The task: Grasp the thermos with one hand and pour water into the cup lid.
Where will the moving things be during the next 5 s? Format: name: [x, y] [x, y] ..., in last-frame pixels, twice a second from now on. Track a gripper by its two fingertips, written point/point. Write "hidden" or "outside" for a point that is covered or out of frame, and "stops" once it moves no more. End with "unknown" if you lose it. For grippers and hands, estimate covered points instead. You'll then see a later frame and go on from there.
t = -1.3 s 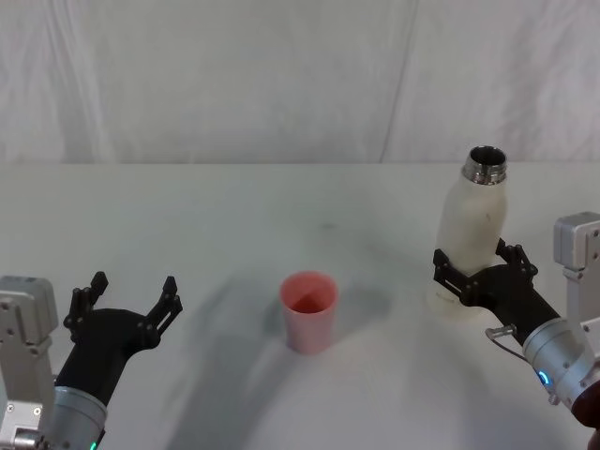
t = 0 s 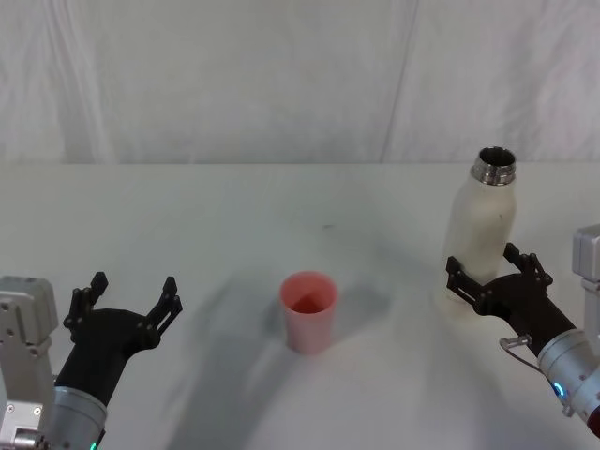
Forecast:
robot's right gripper: [450, 259]/[504, 248] [453, 266]/[506, 255] [456, 289]/[509, 277] [473, 306]/[527, 292] [482, 304]/[539, 289] [458, 298]/[517, 275] [436, 300]/[494, 275] stops

